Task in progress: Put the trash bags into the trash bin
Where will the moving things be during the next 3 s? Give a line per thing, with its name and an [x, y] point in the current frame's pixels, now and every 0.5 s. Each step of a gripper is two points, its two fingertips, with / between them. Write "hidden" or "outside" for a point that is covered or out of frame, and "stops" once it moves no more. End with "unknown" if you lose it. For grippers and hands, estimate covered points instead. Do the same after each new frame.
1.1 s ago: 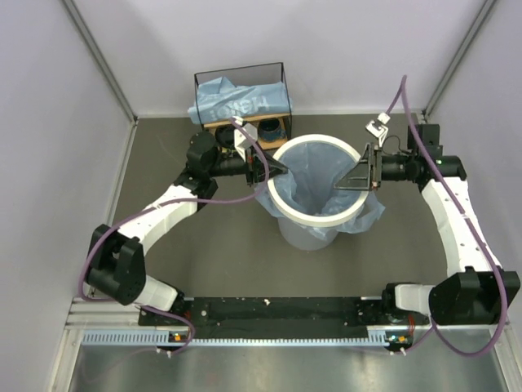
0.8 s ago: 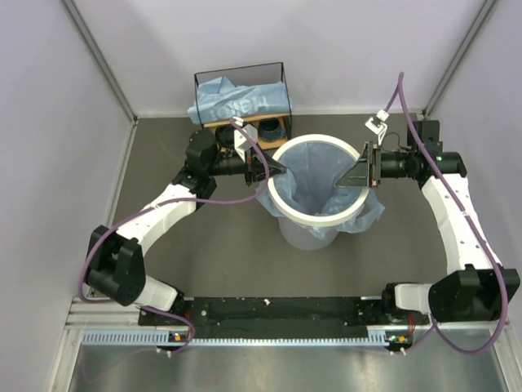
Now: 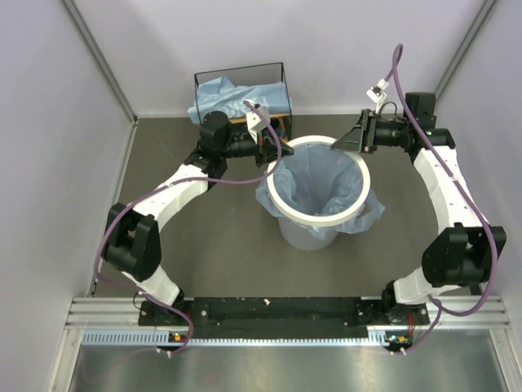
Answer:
robot's left gripper: [294, 152]/[294, 152] [299, 147]/[299, 149] [303, 228]/[303, 230] [293, 195]/[293, 211] [255, 159]/[261, 176] [252, 163]/[259, 179] [239, 156]/[249, 168]
robot's right gripper: [331, 148]/[335, 148] [334, 153]/[338, 151] [326, 208]/[327, 209] [330, 160]/[336, 156] [343, 136]/[365, 128] [334, 169]/[349, 160] [319, 171]/[337, 163]

